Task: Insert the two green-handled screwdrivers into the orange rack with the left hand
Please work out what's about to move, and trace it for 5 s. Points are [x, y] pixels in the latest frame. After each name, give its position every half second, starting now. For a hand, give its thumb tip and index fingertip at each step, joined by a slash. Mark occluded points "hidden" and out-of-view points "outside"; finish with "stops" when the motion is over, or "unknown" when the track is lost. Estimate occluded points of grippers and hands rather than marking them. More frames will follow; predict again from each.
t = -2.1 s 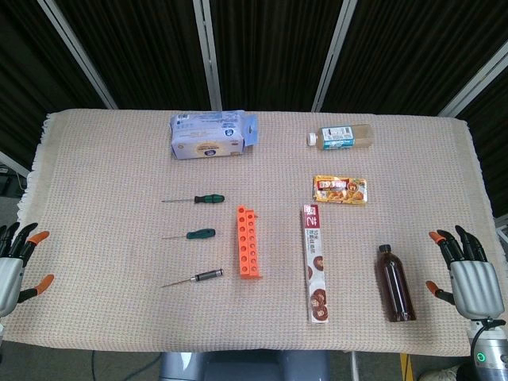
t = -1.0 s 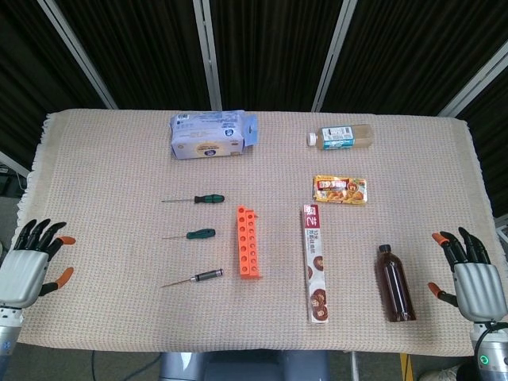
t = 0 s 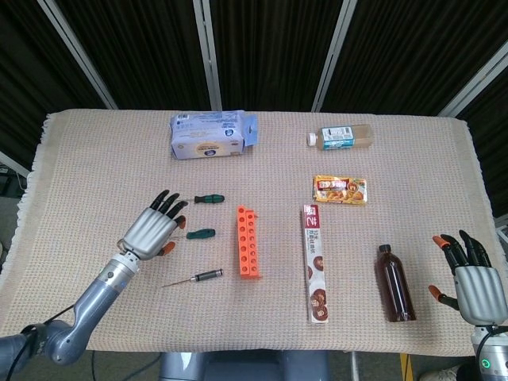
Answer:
small green-handled screwdriver: [193, 234] [193, 234] [193, 234] [193, 234] [193, 234] [201, 227] [215, 217] [233, 202] [240, 199] [241, 202] [242, 207]
left robot hand: [174, 243]/[183, 227] [196, 239]/[206, 225] [205, 238]/[212, 226] [206, 237]/[212, 227] [208, 236]/[212, 227] [213, 228]/[217, 218] [222, 216]/[224, 203] [232, 198]/[235, 184] [237, 195]/[241, 181] [240, 201]/[244, 187] [242, 206]/[245, 194]
right robot hand: [429, 287]/[433, 237] [432, 288]/[437, 239] [435, 290]/[440, 241] [438, 292]/[443, 244] stops

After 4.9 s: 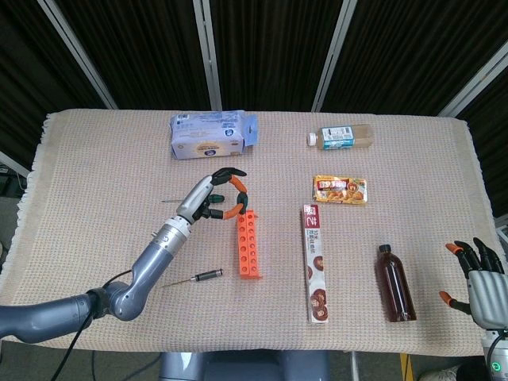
left robot hand: [241, 205]/[245, 192] [243, 215]/[247, 203] [244, 216]/[248, 205] [242, 216]/[244, 184] [231, 212]/[230, 169] [194, 230]/[202, 218] [188, 209]/[194, 197] [205, 206]/[211, 188] [211, 205]/[217, 192] [214, 203]/[219, 193] [214, 202]/[218, 194]

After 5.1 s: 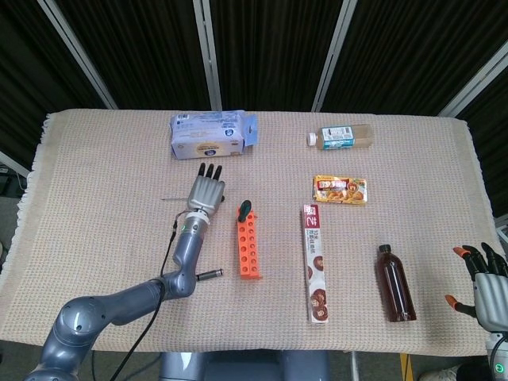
green-and-black-handled screwdriver: [197, 198] [206, 199] [190, 206] [199, 224] [227, 238] [238, 244] [244, 248] [245, 251] [242, 256] [240, 261] [240, 263]
left robot hand: [214, 202]/[218, 194] [218, 200]/[221, 189] [190, 203]/[193, 189] [193, 221]/[200, 205] [220, 235]/[228, 220] [231, 241]/[240, 226] [238, 246]/[248, 232] [240, 249]/[250, 236] [237, 256]/[246, 243] [235, 263]/[244, 251] [235, 265]/[243, 253]
right robot hand: [445, 296]/[453, 248] [441, 293]/[448, 247] [436, 292]/[441, 245] [438, 294]/[443, 247] [443, 296]/[450, 249] [445, 296]/[453, 249] [447, 297]/[455, 250] [447, 296]/[455, 250] [445, 295]/[454, 249] stops

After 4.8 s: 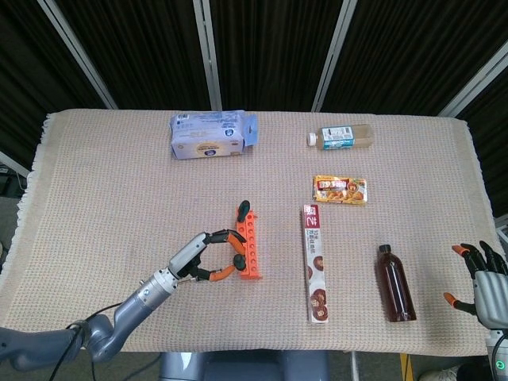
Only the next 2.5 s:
left robot hand: [235, 266]/[244, 254] [234, 265]/[243, 253] [235, 268]/[244, 256] [234, 268]/[248, 236] [201, 249]/[213, 213] [109, 243]/[113, 211]
right robot hand: [444, 293]/[452, 247] [444, 293]/[451, 247] [444, 293]/[452, 247] [444, 293]/[452, 247] [443, 289]/[450, 242] [432, 280]/[436, 233]

